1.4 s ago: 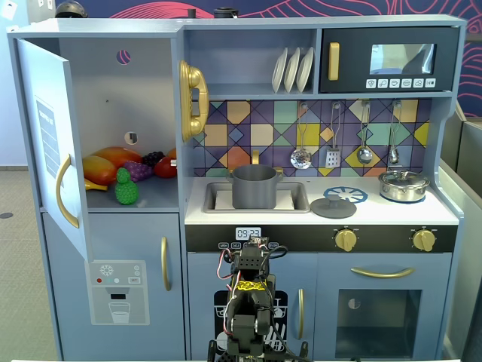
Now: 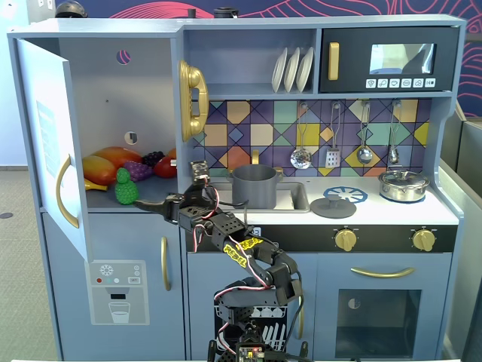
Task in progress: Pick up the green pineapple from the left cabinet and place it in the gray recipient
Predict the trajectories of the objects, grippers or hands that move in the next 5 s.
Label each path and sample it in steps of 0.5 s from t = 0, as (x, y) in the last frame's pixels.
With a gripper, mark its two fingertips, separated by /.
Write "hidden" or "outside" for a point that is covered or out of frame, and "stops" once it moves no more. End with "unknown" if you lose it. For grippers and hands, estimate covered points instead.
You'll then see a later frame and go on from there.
green toy pineapple: (126, 187) (126, 187) (126, 187) (125, 185) (125, 183) (153, 173) (196, 161) hidden (250, 154) hidden hidden
black robot gripper: (134, 204)/(136, 201) (126, 202)/(141, 194) (118, 200)/(145, 187) (115, 196)/(142, 185) (112, 192)/(137, 185) (139, 182)/(162, 177) (205, 165)/(227, 162) (240, 156)/(260, 156) (240, 155)/(264, 155) (236, 152)/(265, 153) (245, 194)/(254, 194)

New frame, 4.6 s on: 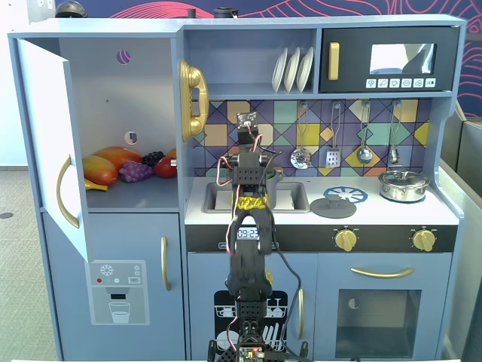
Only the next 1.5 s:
black robot gripper: (235, 151)/(263, 152) (248, 204)/(252, 204) (247, 250)/(250, 250) (250, 254)/(253, 254)

